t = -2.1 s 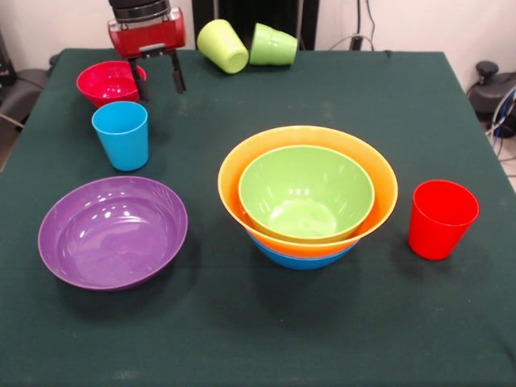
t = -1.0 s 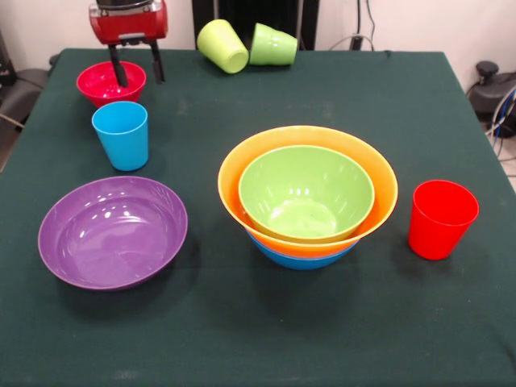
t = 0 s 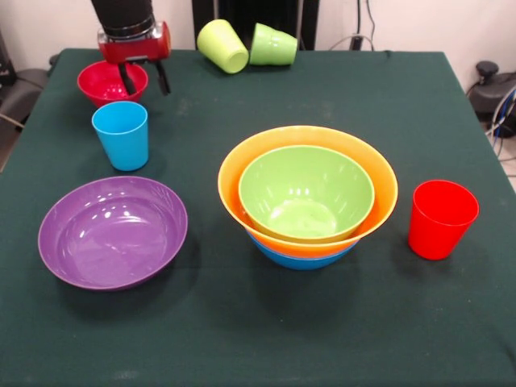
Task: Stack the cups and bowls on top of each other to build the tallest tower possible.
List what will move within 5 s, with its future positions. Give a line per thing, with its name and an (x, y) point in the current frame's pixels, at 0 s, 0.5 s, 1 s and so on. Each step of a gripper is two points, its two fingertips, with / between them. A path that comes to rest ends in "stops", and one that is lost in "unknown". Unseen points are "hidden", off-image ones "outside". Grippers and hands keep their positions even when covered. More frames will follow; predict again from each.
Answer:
small red bowl: (113, 84) (128, 81) (131, 85) (130, 85) (128, 85) (128, 85) (124, 84) (110, 85) (98, 89) stops
gripper: (165, 94)/(141, 96) (171, 100)/(148, 103) (162, 104)/(160, 104) (161, 104)/(161, 104) (158, 103)/(158, 103) (169, 102)/(146, 104) (163, 97)/(140, 100) (150, 89)/(126, 91) (143, 72)/(120, 74) (146, 69)/(123, 72) (145, 73)/(121, 75)

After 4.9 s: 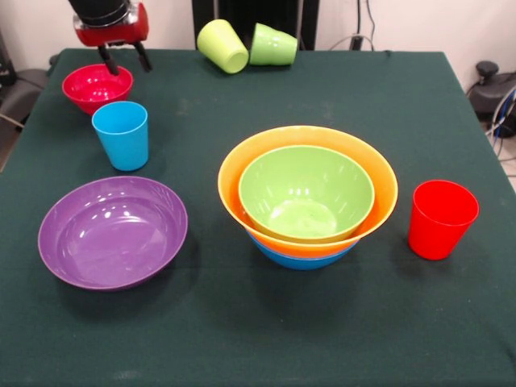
small red bowl: (98, 89) (97, 89) (91, 87) (84, 84) (86, 85) (94, 91) (145, 99) (193, 90) (190, 72) (177, 59) (181, 60)
gripper: (147, 71)/(124, 74) (136, 78)/(112, 81) (132, 80)/(112, 82) (122, 81)/(122, 81) (124, 82)/(124, 82) (127, 85)/(127, 85) (168, 87)/(168, 87) (224, 77)/(224, 77) (225, 61)/(225, 61) (198, 43)/(198, 43) (214, 44)/(214, 44)

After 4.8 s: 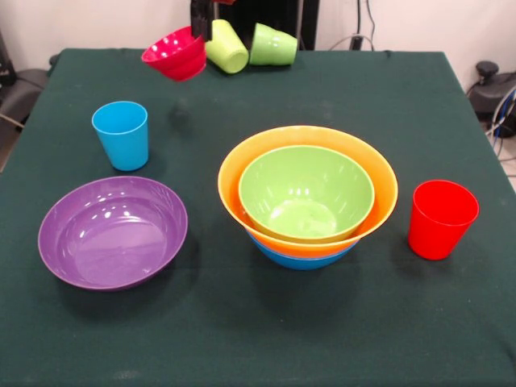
small red bowl: (175, 53) (186, 76) (183, 119) (177, 147) (185, 160) (239, 158) (284, 154) (300, 158) (289, 176) (287, 183) (286, 184)
green bowl: (306, 195) (306, 195) (306, 195) (306, 195) (306, 195) (306, 195) (306, 195) (306, 195) (301, 193) (297, 190) (297, 189)
gripper: (205, 40)/(205, 40) (219, 59)/(219, 59) (218, 99)/(218, 99) (214, 125)/(214, 125) (228, 146)/(228, 146) (277, 148)/(277, 148) (337, 125)/(337, 125) (340, 134)/(340, 134) (325, 154)/(325, 154) (326, 167)/(313, 166) (333, 169)/(300, 169)

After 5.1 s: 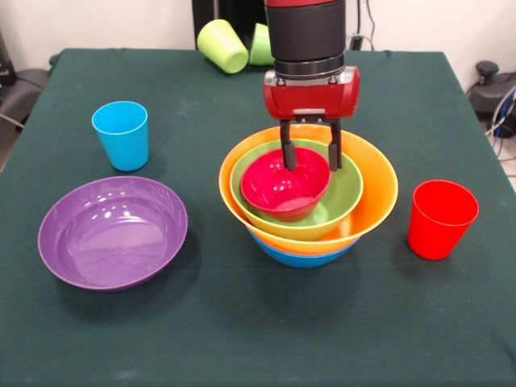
gripper: (333, 169)/(299, 169) (338, 156)/(305, 155) (317, 85)/(281, 84) (297, 77)/(265, 76) (268, 92)/(239, 92) (241, 90)/(215, 90) (202, 80)/(177, 78) (165, 49)/(140, 45) (149, 48)/(121, 47) (170, 86)/(142, 88) (198, 120)/(170, 125)

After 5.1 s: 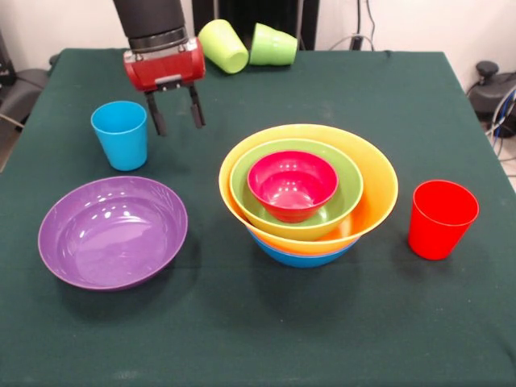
gripper: (199, 125)/(171, 131) (197, 133)/(169, 139) (202, 131)/(174, 137) (219, 115)/(190, 121) (214, 91)/(185, 96) (203, 82)/(174, 86) (200, 82)/(172, 85) (199, 82)/(170, 85) (199, 86)/(170, 90) (187, 114)/(158, 118) (164, 153)/(134, 159)

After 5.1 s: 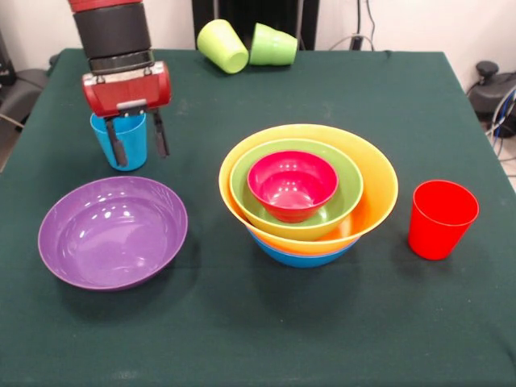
shallow purple bowl: (113, 233) (113, 233) (116, 218) (121, 205) (124, 200) (126, 200) (124, 201) (125, 200) (127, 199) (125, 203) (106, 234)
gripper: (161, 158)/(131, 164) (160, 174)/(130, 182) (181, 193)/(152, 202) (195, 211)/(166, 220) (192, 218)/(175, 224) (192, 220)/(174, 225) (191, 219)/(174, 224) (196, 217)/(169, 225) (196, 215)/(167, 223) (196, 214)/(167, 222) (167, 187)/(137, 195)

